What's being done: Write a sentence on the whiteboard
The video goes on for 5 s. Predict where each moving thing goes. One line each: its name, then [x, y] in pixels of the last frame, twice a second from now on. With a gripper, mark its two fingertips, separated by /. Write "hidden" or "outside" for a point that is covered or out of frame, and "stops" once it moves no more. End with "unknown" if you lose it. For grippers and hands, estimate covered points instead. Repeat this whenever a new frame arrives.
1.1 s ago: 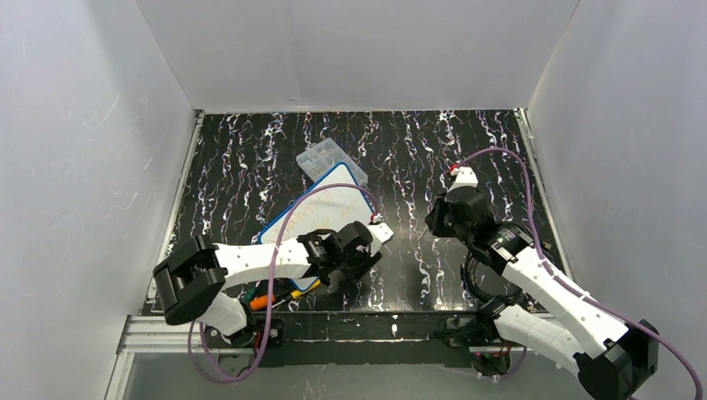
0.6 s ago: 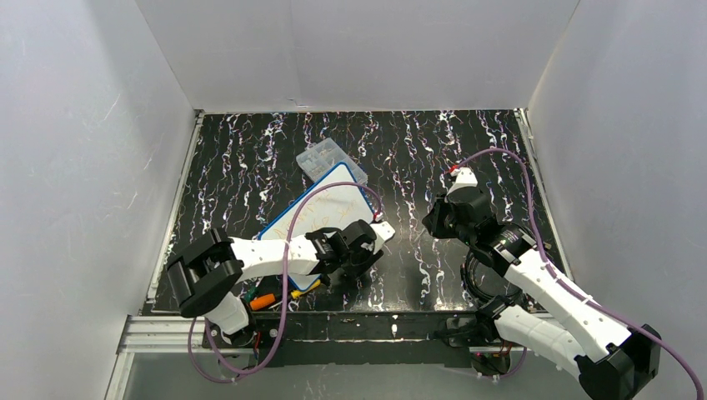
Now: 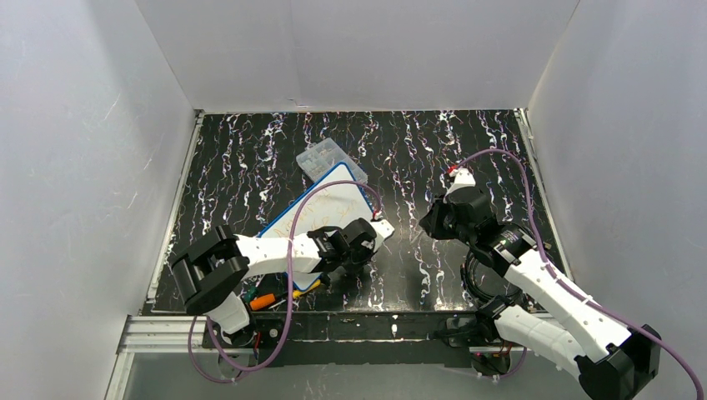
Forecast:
white marker pen: hidden [411, 234] [401, 239] [397, 242] [397, 243] [396, 243] [396, 243] stops
robot's left gripper: [361, 262]/[362, 263] [369, 262]/[370, 263] [373, 265]/[374, 266] [373, 264]/[374, 266] [373, 265]/[374, 266] [373, 264]/[374, 266] [372, 263]/[373, 264] [372, 263]/[373, 264] [371, 261]/[372, 263] stops
robot's right gripper: [422, 221]/[424, 221] [413, 224]/[415, 225] [405, 226]/[406, 226] [402, 229]/[403, 229] [401, 230]/[403, 230] [401, 229]/[402, 229] [401, 229]/[402, 229] [396, 231]/[397, 231] [388, 233]/[390, 233] stops

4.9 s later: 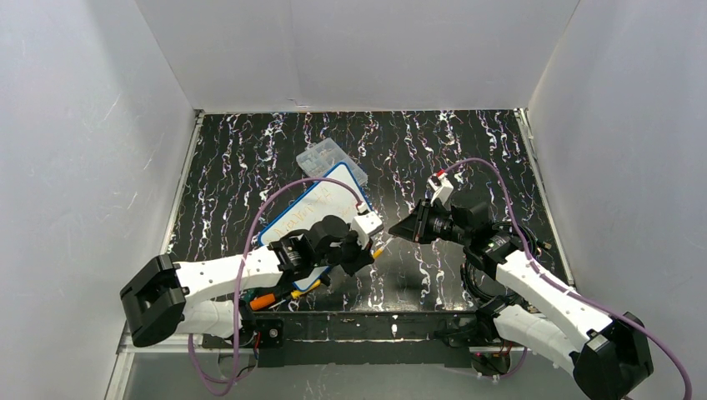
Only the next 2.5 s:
white marker pen: [392, 239] [392, 239] [392, 238] [395, 241] [413, 235] [414, 234]
yellow marker cap: [377, 253] [377, 253] [377, 252] [386, 256] [408, 254] [411, 253]
robot's left gripper: [374, 257]/[375, 259] [374, 256]/[375, 257] [375, 254]/[376, 255] [381, 211]/[398, 232] [320, 167]/[348, 179] [229, 168]/[265, 161]
robot's right gripper: [389, 231]/[391, 231] [388, 231]/[390, 231] [387, 230]/[388, 230] [396, 230]/[398, 230] [410, 218]/[419, 219] [428, 184]/[456, 187]

